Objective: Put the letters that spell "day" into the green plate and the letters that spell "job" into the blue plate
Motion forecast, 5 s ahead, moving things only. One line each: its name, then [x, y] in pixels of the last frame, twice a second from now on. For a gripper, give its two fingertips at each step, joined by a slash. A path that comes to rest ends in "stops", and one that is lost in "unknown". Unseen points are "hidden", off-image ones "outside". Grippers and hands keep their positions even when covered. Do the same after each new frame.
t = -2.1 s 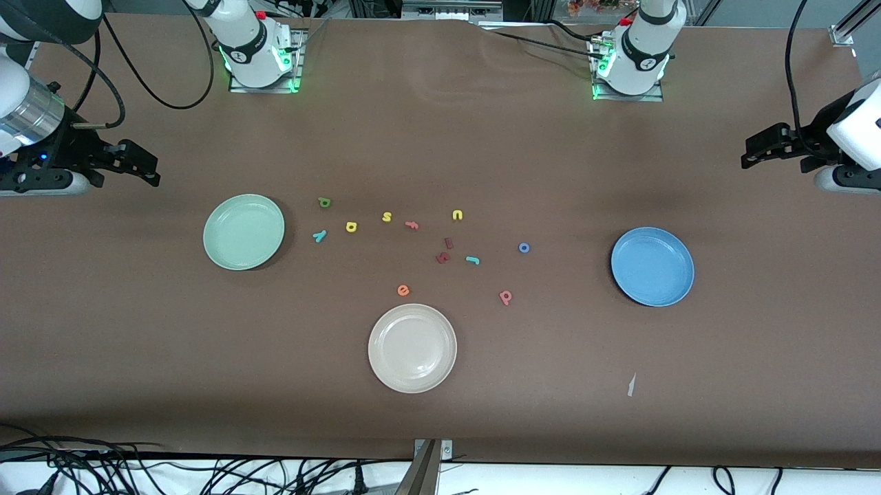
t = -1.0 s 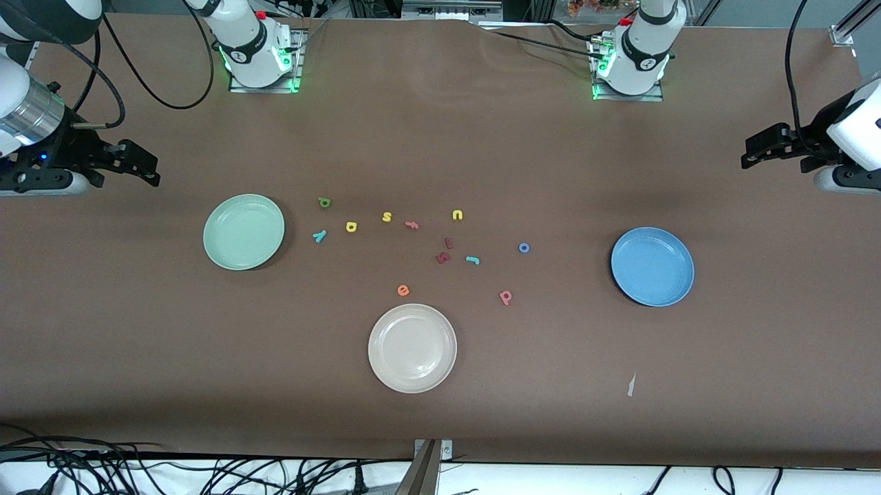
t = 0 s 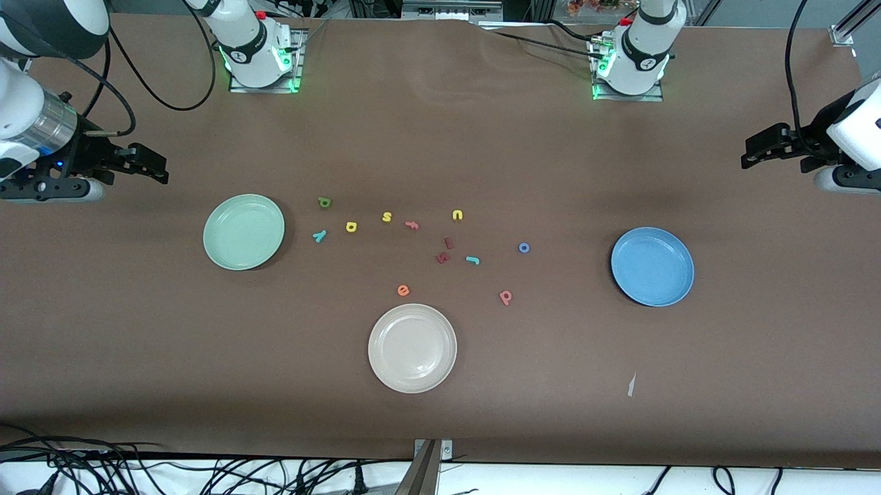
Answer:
robot's left gripper: [744, 163]/[799, 166] [737, 170]/[791, 174] [704, 215]/[752, 220] [628, 250]/[671, 257] [525, 287]/[562, 285] [493, 288]/[527, 278] [491, 296]/[521, 285] [498, 296]/[513, 290] [505, 299]/[515, 295] [556, 290]/[567, 289] [612, 278]/[624, 278]
robot's right gripper: [117, 180]/[166, 179] [185, 189]/[230, 189] [269, 203]/[305, 222] [300, 213]/[327, 236] [308, 220]/[330, 243] [310, 234]/[322, 246] [312, 235]/[319, 241] [306, 229]/[314, 235] [249, 240]/[258, 245] [237, 233]/[266, 246] [292, 215]/[321, 236]

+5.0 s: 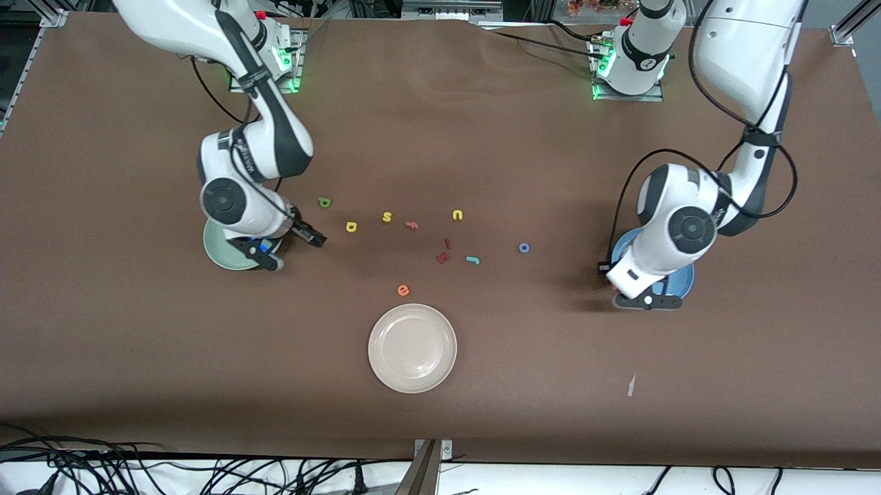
yellow letter a: [351, 227] hidden hidden hidden hidden hidden hidden hidden hidden [259, 227] [259, 227]
robot's left gripper: [611, 278]/[623, 279] [635, 270]/[652, 272] [586, 264]/[623, 265] [524, 248]/[561, 247] [513, 251]/[546, 251] [515, 250]/[539, 250] [514, 248]/[531, 248] [517, 248]/[527, 248] [539, 255]/[550, 255] [613, 265]/[624, 268] [645, 267]/[666, 275]
robot's right gripper: [291, 216]/[320, 236] [328, 208]/[351, 231] [337, 208]/[358, 229] [338, 209]/[357, 229] [345, 218]/[354, 227] [343, 218]/[351, 225] [286, 221]/[296, 227] [247, 216]/[267, 225] [281, 201]/[312, 218] [304, 189]/[331, 208] [312, 186]/[335, 203]

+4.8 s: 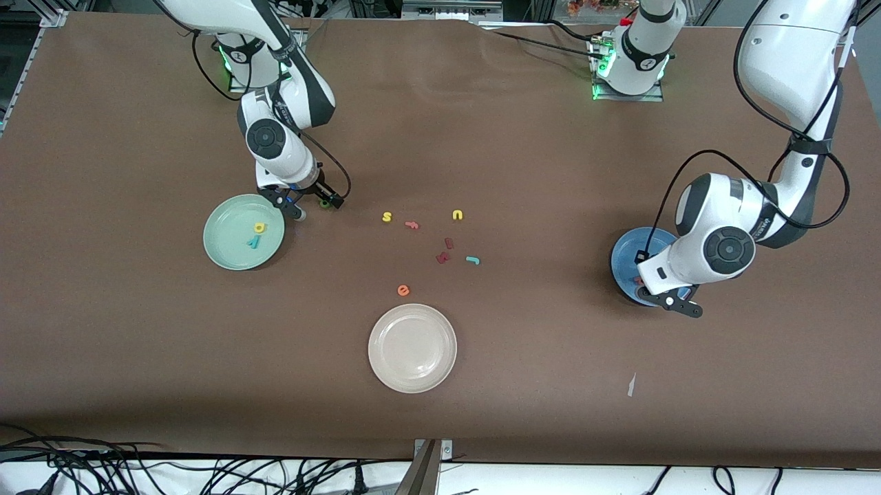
green letter d: [325, 202] [325, 202] hidden hidden hidden hidden hidden [271, 219] stops
robot's left gripper: [648, 268]/[662, 273] [608, 270]/[646, 278] [530, 273]/[566, 264] [492, 273]/[518, 248] [470, 272]/[488, 242] [470, 277]/[484, 247] [467, 273]/[478, 248] [467, 266]/[472, 254] [472, 265]/[473, 261] [509, 269]/[512, 266] [582, 276]/[587, 275]
robot's right gripper: [311, 185]/[336, 203] [313, 189]/[335, 204] [315, 193]/[334, 207] [319, 197]/[332, 206] [316, 200]/[327, 207] [258, 206]/[271, 211] [237, 207]/[270, 218] [203, 221]/[245, 220] [105, 207]/[155, 206] [99, 206]/[149, 203] [87, 198]/[138, 192]

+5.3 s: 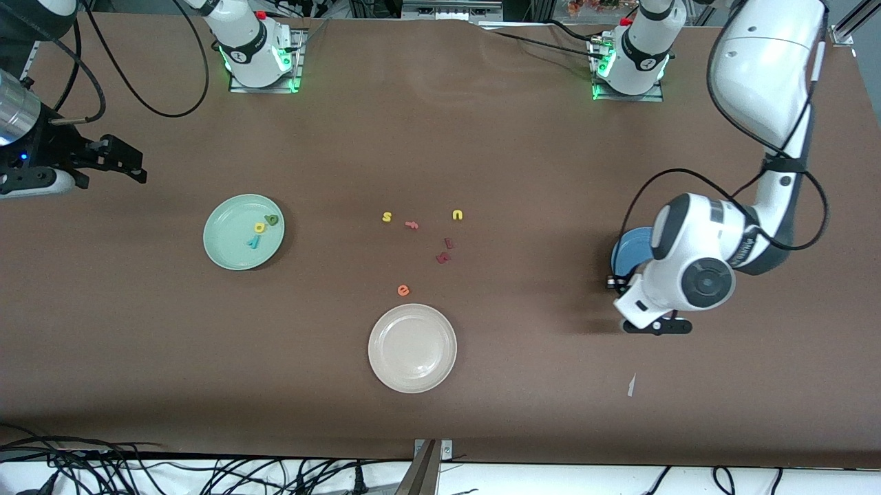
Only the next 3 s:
robot's left gripper: [622, 281]/[627, 281] [653, 278]/[665, 281] [664, 282]/[704, 289] [709, 258]/[757, 258] [753, 216]/[806, 213] [729, 186]/[784, 187] [731, 185]/[784, 185]

